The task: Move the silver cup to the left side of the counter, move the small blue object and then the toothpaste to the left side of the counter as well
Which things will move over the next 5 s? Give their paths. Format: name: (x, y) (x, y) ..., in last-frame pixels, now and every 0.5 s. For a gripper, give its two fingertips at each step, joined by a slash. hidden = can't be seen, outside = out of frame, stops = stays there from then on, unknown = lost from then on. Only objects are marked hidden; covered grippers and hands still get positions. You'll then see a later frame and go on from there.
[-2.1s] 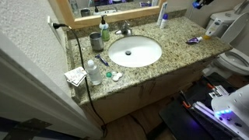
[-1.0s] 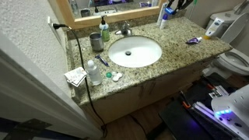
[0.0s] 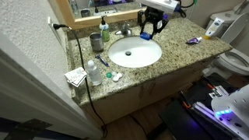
small blue box: (146, 36) (130, 48) (125, 47) (105, 45) (102, 50) (99, 56) (96, 61) (95, 62) stops
gripper: (150, 37)/(141, 34) (135, 49)/(125, 47) (131, 48)/(121, 45) (111, 45)/(102, 41) (108, 52)/(99, 48) (103, 54)/(95, 51) (102, 63)/(94, 60) (99, 64)/(92, 61) (99, 62)/(88, 57) (108, 56)/(95, 52) (109, 48)/(98, 42)

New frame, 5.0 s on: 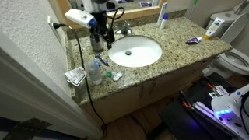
gripper: (109, 48)/(98, 42) (107, 48)/(96, 41) (119, 19)/(111, 9) (146, 17)/(144, 8) (151, 20)/(149, 12) (165, 20)/(162, 13) (186, 20)/(183, 15) (187, 22)/(180, 17) (189, 23)/(181, 19) (191, 23)/(182, 19) (185, 23)/(177, 19)

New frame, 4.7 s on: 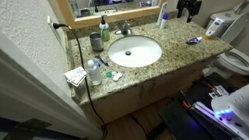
gripper: (188, 22)/(179, 18) (186, 23)/(177, 18) (180, 22)/(173, 17) (179, 22)/(173, 17) (185, 28)/(176, 23) (201, 38)/(191, 33) (205, 38)/(194, 33) (210, 38)/(199, 33) (205, 38)/(197, 32) stops

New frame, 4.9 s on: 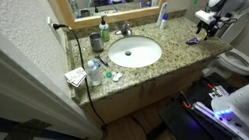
purple toothpaste tube: (194, 40) (194, 40) (194, 40) (194, 40) (194, 41) (195, 42) (199, 38) (209, 26) (195, 27) (176, 30) (162, 38)
gripper: (205, 40)/(198, 33) (204, 40)/(197, 34) (203, 40)/(197, 34) (203, 40)/(197, 34) (202, 46)/(195, 39) (201, 45)/(197, 41) (203, 42)/(201, 39) (214, 29)/(211, 26) (199, 30)/(195, 27) (187, 29)/(182, 26) (164, 36)/(158, 33)

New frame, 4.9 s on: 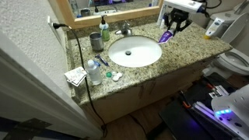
purple toothpaste tube: (166, 37) (150, 40) (134, 44) (118, 47) (103, 48) (99, 49) (95, 49) (90, 50) (86, 50) (82, 49) (84, 54)
gripper: (173, 35)/(167, 33) (156, 34)/(151, 32) (139, 46)/(134, 43) (130, 47)/(125, 44) (113, 47)/(109, 44) (110, 47)/(106, 44) (100, 47)/(96, 44) (97, 48)/(94, 45) (94, 51)/(91, 48) (91, 49)/(88, 46) (89, 49)/(83, 41)

